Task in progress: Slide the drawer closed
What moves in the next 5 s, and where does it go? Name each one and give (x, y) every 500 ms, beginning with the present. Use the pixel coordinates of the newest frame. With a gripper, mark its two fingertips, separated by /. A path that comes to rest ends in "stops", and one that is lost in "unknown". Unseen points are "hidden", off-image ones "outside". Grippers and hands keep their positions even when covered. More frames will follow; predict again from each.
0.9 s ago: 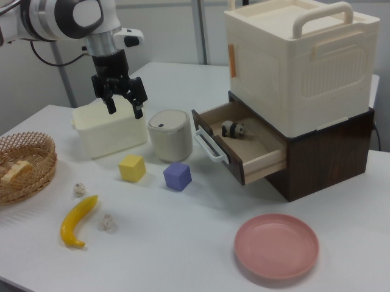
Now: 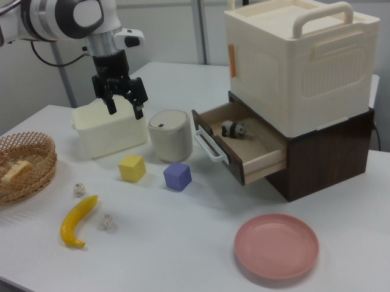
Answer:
wooden drawer with white handle: (243, 140) (243, 140) (243, 140) (243, 140) (243, 140) (243, 140) (243, 140) (243, 140) (243, 140) (251, 137) (263, 133)
toy panda: (233, 129) (233, 129) (233, 129) (233, 129) (233, 129) (233, 129) (233, 129) (233, 129) (233, 129) (240, 127) hidden
gripper: (140, 118)/(116, 114) (137, 122)/(117, 119) (128, 124)/(127, 123) (128, 125)/(128, 125) (136, 136)/(136, 136) (143, 142)/(143, 142) (155, 149)/(155, 149) (179, 154)/(179, 154) (199, 158)/(199, 158) (209, 162)/(208, 161) (233, 157)/(233, 156)

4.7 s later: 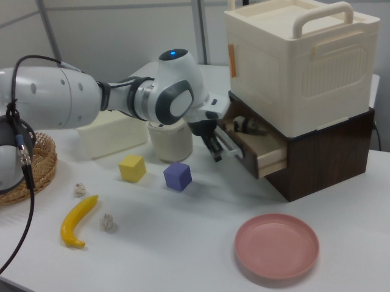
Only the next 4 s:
wooden drawer with white handle: (257, 136) (267, 132) (278, 128) (284, 126) stops
gripper: (219, 160)/(219, 160) (242, 155)/(242, 154) (252, 149)/(251, 149) (251, 146)/(251, 146) (228, 140)/(228, 140) (196, 132)/(196, 132) (170, 125)/(170, 125) (144, 117)/(144, 117) (143, 117)/(130, 116)

